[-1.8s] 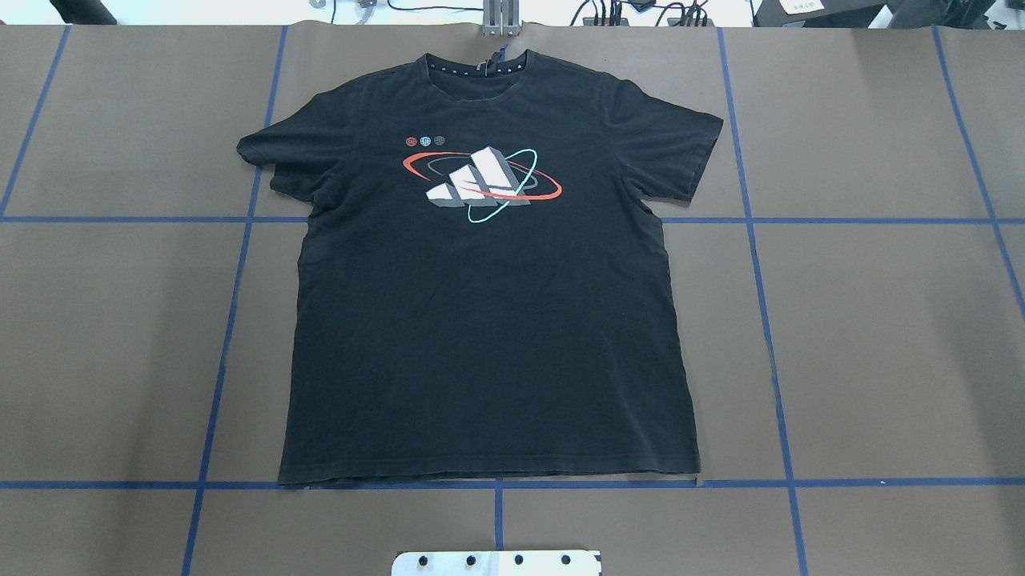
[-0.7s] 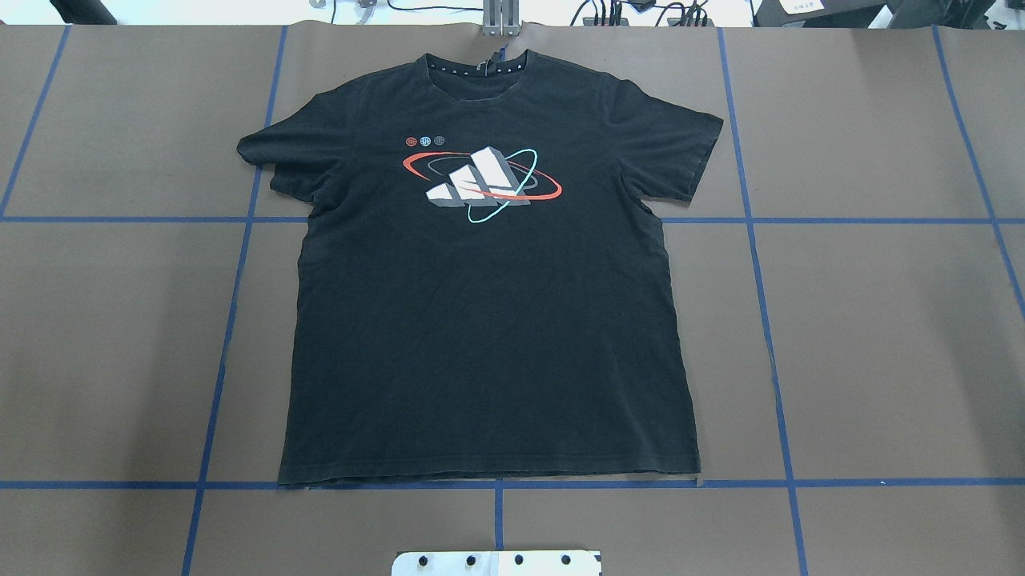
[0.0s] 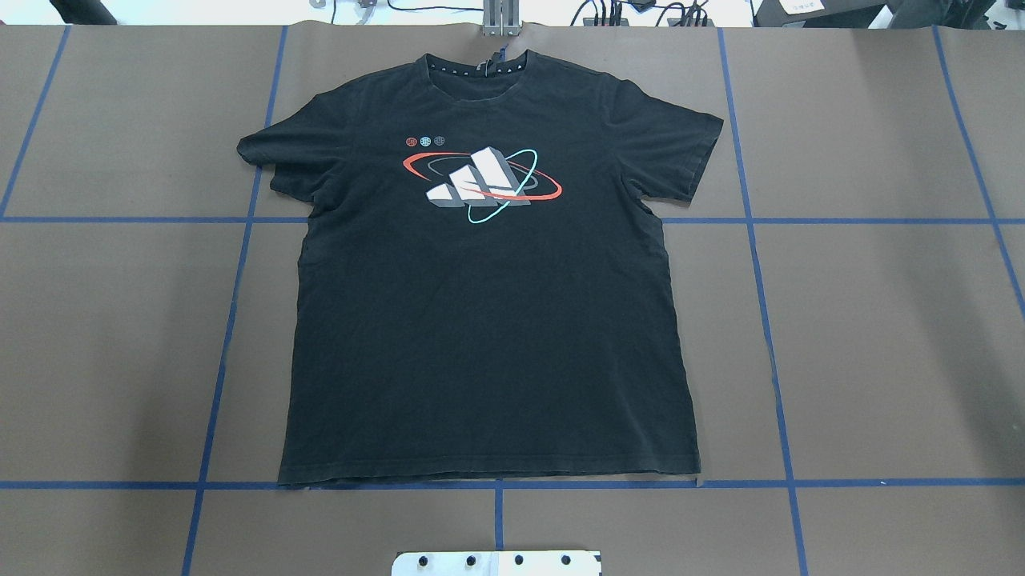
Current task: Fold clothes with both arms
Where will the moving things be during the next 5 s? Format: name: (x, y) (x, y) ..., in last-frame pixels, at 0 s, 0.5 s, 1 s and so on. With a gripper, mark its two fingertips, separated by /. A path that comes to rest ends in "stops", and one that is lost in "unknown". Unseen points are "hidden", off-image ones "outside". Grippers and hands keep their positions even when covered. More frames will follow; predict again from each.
robot's left gripper: outside outside outside outside outside/(28, 100) outside/(32, 103) stops
robot's right gripper: outside outside (954, 126)/(1011, 106) (781, 106)/(839, 98) (717, 108)/(769, 105) (703, 119)/(746, 114) (708, 124)/(733, 122) (716, 126)/(729, 125) (721, 121)/(721, 121) (704, 103)/(704, 103) (624, 109)/(624, 109)

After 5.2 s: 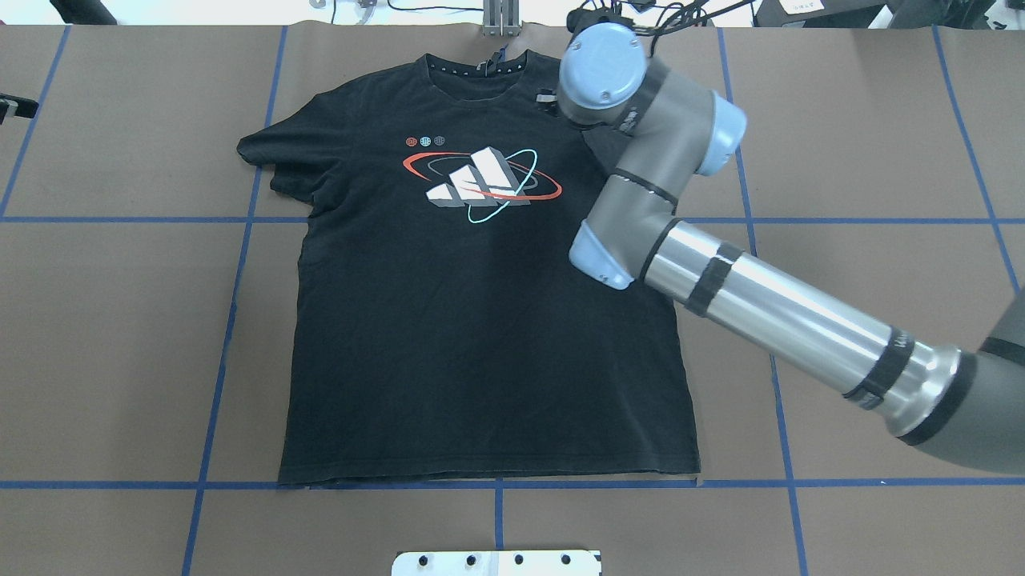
robot's left gripper: outside/(33, 109) outside/(34, 109) outside/(38, 109) (55, 69)/(107, 93) (161, 94)/(212, 105) (209, 126)/(257, 128) (233, 141)/(264, 142) (250, 143)/(257, 144) (263, 132)/(264, 132) (289, 113)/(290, 113) (378, 132)/(379, 132)
robot's right gripper: (580, 116)/(580, 116) (540, 137)/(540, 137) (534, 142)/(544, 144) (545, 110)/(594, 116) (633, 105)/(694, 103) (705, 114)/(767, 107) stops

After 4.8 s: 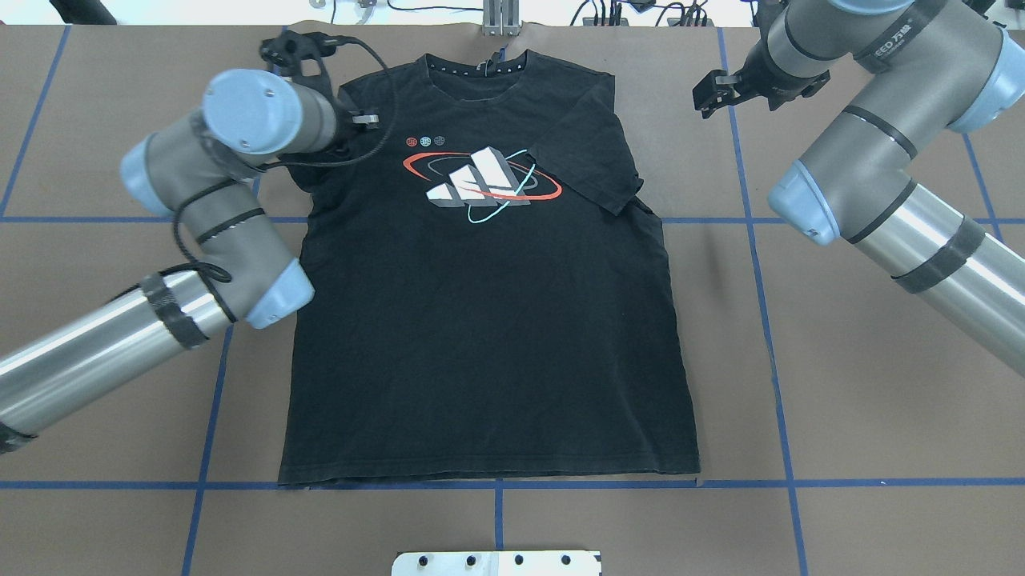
robot's left gripper: (347, 126)/(348, 126) (402, 131)/(403, 131) (410, 127)/(412, 127) (382, 129)/(423, 129) (325, 179)/(383, 187) (287, 298)/(343, 311) (269, 413)/(328, 420) (267, 458)/(321, 463) (283, 463)/(312, 466) (293, 466)/(305, 467) (294, 467)/(298, 467)
robot's right gripper: (706, 112)/(767, 104) (704, 113)/(766, 105) (703, 115)/(765, 107) (695, 115)/(758, 109) (669, 189)/(732, 190) (671, 318)/(737, 321) (693, 380)/(762, 381) stops

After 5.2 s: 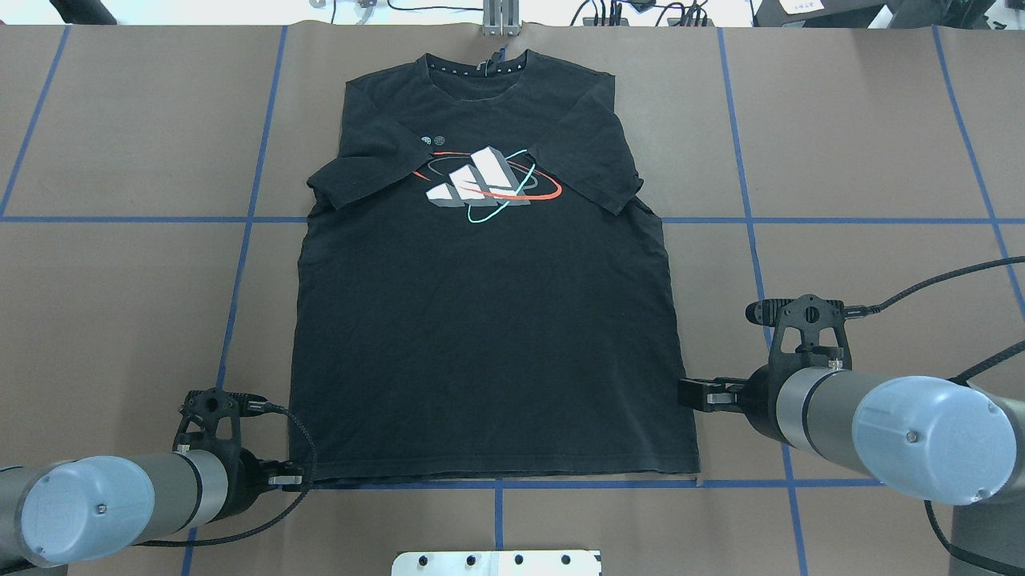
black printed t-shirt: (487, 282) (487, 282) (487, 282) (487, 282) (487, 282) (487, 282) (486, 285) (486, 316) (487, 381) (486, 371) (482, 332)
robot's left gripper: (294, 467)/(295, 467) (296, 467)/(297, 468) (301, 468)/(302, 468) (301, 468)/(302, 468) (302, 468)/(303, 469) (302, 468)/(303, 469) (304, 470)/(305, 470) (281, 490)/(282, 490) (232, 538)/(233, 539) (239, 512)/(240, 512) (272, 302)/(273, 302)
robot's right gripper: (688, 388)/(757, 388) (673, 416)/(740, 417) (671, 440)/(733, 438) (677, 460)/(714, 459) (682, 465)/(713, 464) (694, 465)/(700, 464) (696, 454)/(697, 454) (712, 453)/(714, 453) (754, 568)/(756, 568) (756, 508)/(758, 508) (675, 362)/(677, 362)

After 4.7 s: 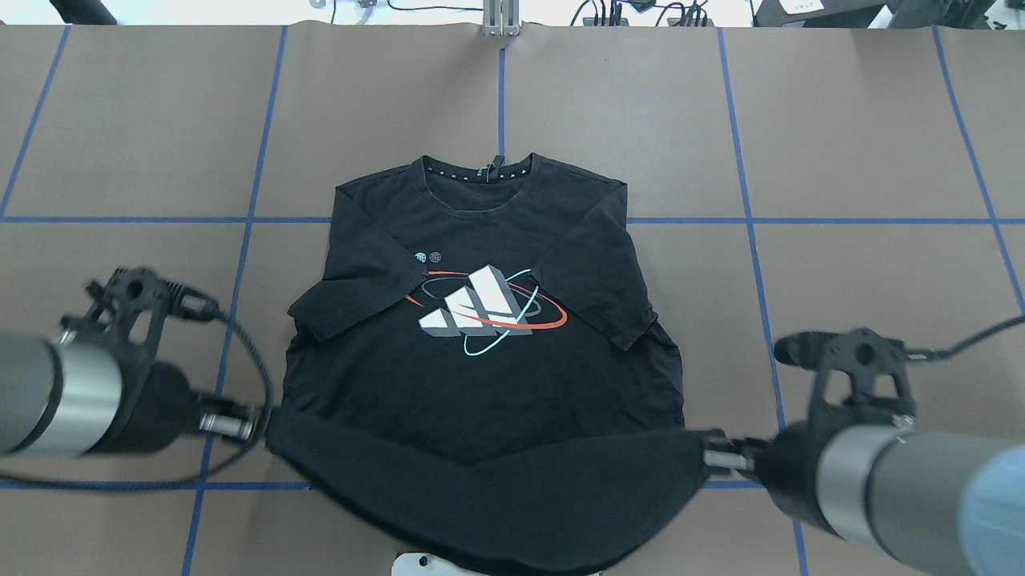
black printed t-shirt: (485, 368) (481, 312) (479, 285) (480, 276) (481, 268) stops
robot's left gripper: (260, 434)/(261, 434) (268, 255)/(269, 255) (261, 190)/(262, 191) (286, 163)/(287, 163) (297, 163)/(298, 163) (300, 163)/(301, 163) (303, 155)/(305, 156) (274, 143)/(323, 158) (251, 197)/(305, 216) (262, 301)/(309, 318) (285, 344)/(327, 357)
robot's right gripper: (725, 456)/(727, 456) (676, 319)/(678, 319) (688, 219)/(690, 219) (677, 169)/(678, 170) (670, 152)/(671, 152) (678, 143)/(680, 144) (679, 139)/(683, 140) (650, 128)/(702, 135) (647, 139)/(711, 145) stops

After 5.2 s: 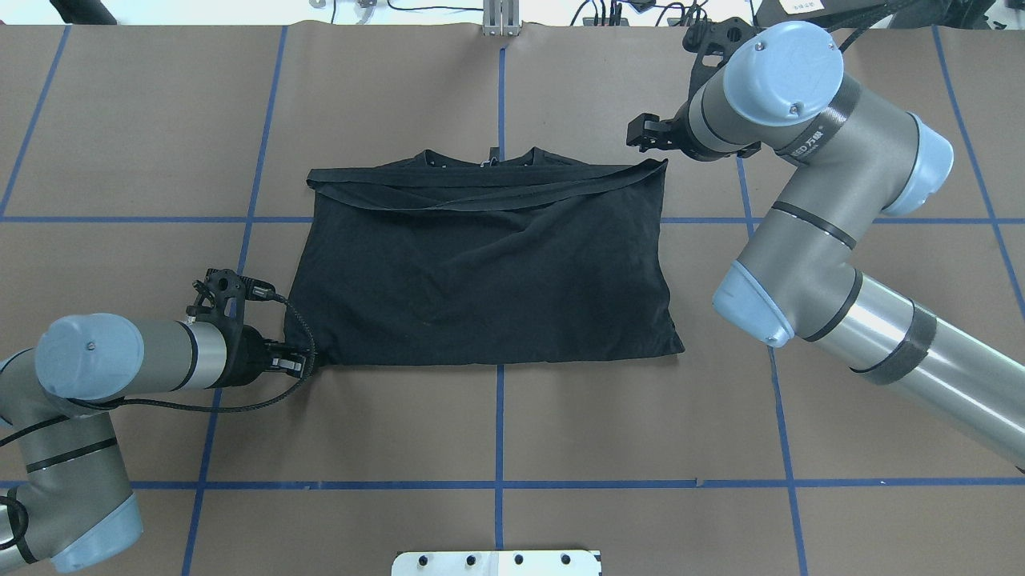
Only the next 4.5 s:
black printed t-shirt: (482, 262) (479, 262) (448, 257) (395, 223) (384, 207) stops
robot's left gripper: (297, 349)/(326, 358) (306, 350)/(307, 350) (247, 278)/(248, 278) (221, 140)/(222, 140) (235, 74)/(243, 78) (155, 44)/(202, 72) (129, 50)/(181, 81) stops
robot's right gripper: (644, 146)/(708, 152) (642, 149)/(705, 155) (635, 158)/(698, 164) (629, 164)/(692, 170) (619, 172)/(682, 177) (572, 163)/(632, 173) (494, 162)/(547, 180) (483, 197)/(525, 213) (481, 212)/(519, 226) (491, 219)/(503, 223)

